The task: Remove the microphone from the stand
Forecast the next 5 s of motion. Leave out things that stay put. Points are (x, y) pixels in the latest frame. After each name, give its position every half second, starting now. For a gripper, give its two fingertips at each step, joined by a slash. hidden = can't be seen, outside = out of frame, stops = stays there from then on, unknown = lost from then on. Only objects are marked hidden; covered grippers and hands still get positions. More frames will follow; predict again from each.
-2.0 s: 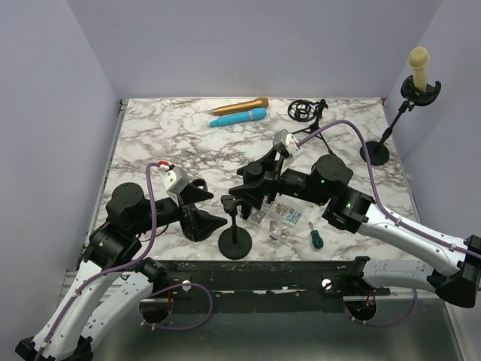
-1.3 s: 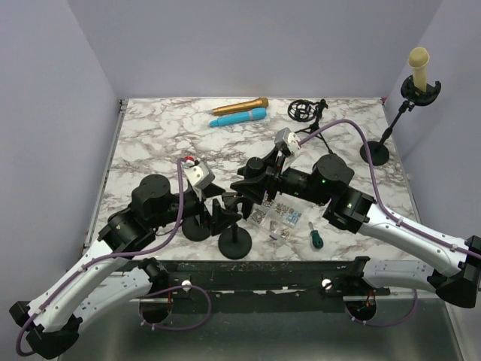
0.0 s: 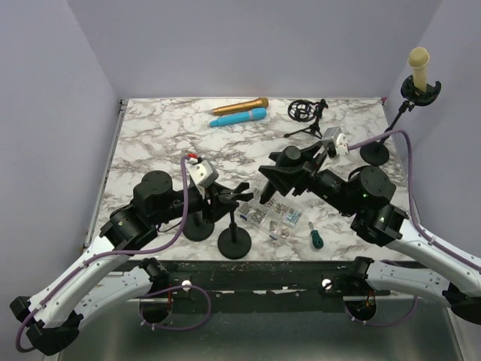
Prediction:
black microphone: (279, 177) (285, 175) (283, 165) (268, 147) (248, 142) (243, 139) (241, 142) (241, 142) (236, 126) (234, 120) (234, 119)
robot's left gripper: (232, 192)/(238, 202) (225, 191)/(241, 214) (214, 175)/(233, 200) (187, 113)/(220, 131) (176, 126)/(208, 137) (159, 118)/(195, 126) stops
robot's right gripper: (261, 165)/(269, 154) (267, 163)/(278, 153) (268, 147)/(282, 143) (274, 120)/(285, 127) (258, 120)/(264, 131) (253, 128)/(257, 138) (254, 130)/(256, 141) (256, 131)/(257, 144) (255, 128)/(256, 144) (254, 129)/(259, 148) (255, 139)/(272, 152)

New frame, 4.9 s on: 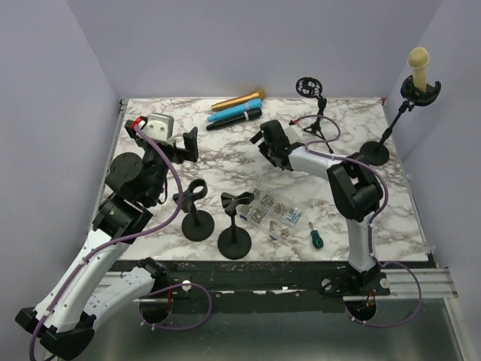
robot's left gripper: (159, 119)/(195, 126) (163, 120)/(198, 128) (167, 121)/(202, 130) (168, 121)/(203, 131) (169, 121)/(204, 131) (170, 122)/(205, 132) (172, 122)/(206, 133) (173, 122)/(207, 133) (174, 123)/(208, 134) (176, 124)/(210, 136) (177, 124)/(211, 137)
robot's right gripper: (255, 139)/(269, 155) (250, 139)/(271, 142) (246, 172)/(250, 160) (228, 194)/(231, 179) (226, 194)/(230, 179) (229, 197)/(235, 181) (232, 210)/(241, 195) (231, 194)/(243, 178) (248, 153)/(272, 139) (320, 146)/(350, 153) (355, 120)/(382, 133)

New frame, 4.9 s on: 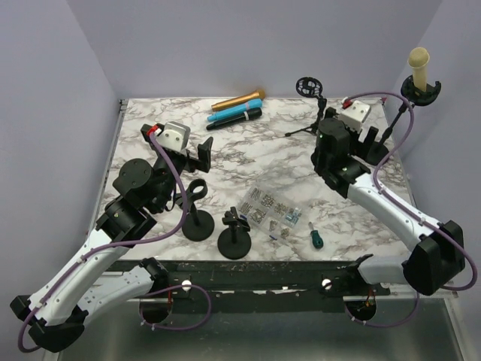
cream microphone: (419, 68) (419, 68) (419, 68) (419, 66) (419, 67) (417, 66) (415, 65) (421, 60) (402, 51) (344, 57) (275, 102)
robot's left gripper: (177, 124)/(211, 137) (180, 125)/(214, 138) (181, 125)/(215, 138) (185, 126)/(218, 140) (186, 126)/(219, 140) stops
robot's right gripper: (345, 122)/(372, 136) (372, 100)/(399, 110) (393, 71)/(421, 80) (394, 56)/(423, 64) (402, 51)/(430, 61) (405, 46)/(430, 56) (408, 48)/(424, 54) (413, 43)/(430, 49) (408, 27)/(427, 34) (365, 37)/(380, 49) (272, 98)/(277, 109)

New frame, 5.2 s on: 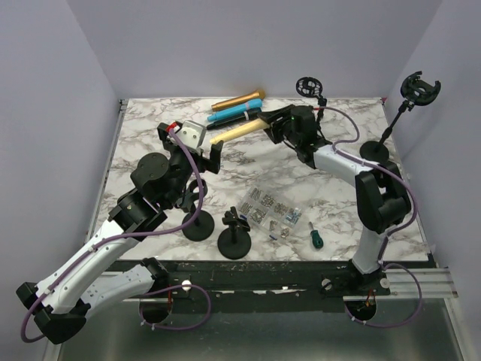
cream microphone: (242, 130) (239, 141) (240, 144) (240, 141) (238, 133) (235, 129) stops
robot's right gripper: (261, 115)/(264, 126) (255, 131)/(257, 143) (256, 133)/(258, 145) (256, 134)/(259, 146) (256, 132)/(259, 147) (256, 133)/(260, 147) (261, 130)/(274, 142) (352, 110)/(365, 129) (406, 100)/(413, 125) (410, 100)/(417, 116) (409, 100)/(414, 113)

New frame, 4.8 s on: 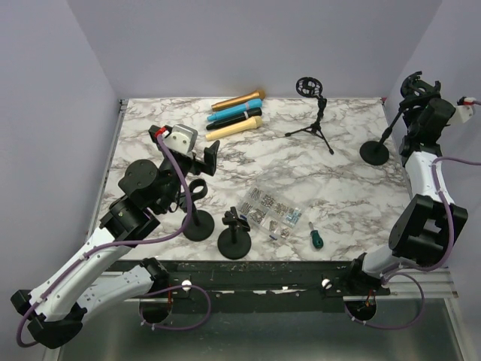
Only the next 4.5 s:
round-base black stand with shock mount: (398, 120) (396, 122) (395, 124) (395, 125) (394, 127) (391, 132) stops
robot's left gripper: (185, 126)/(218, 140) (186, 126)/(219, 141) (187, 127)/(220, 141) (187, 127)/(220, 141) (187, 127)/(220, 141) (188, 127)/(220, 141) (188, 127)/(220, 141) (188, 127)/(221, 141) (190, 128)/(223, 143) (171, 123)/(207, 136)
robot's right gripper: (410, 98)/(417, 114) (409, 101)/(413, 111) (405, 102)/(409, 110) (399, 111)/(403, 120) (399, 113)/(403, 122) (393, 122)/(397, 131) (384, 130)/(395, 148) (367, 131)/(382, 148) (337, 125)/(358, 137) (365, 122)/(391, 134)

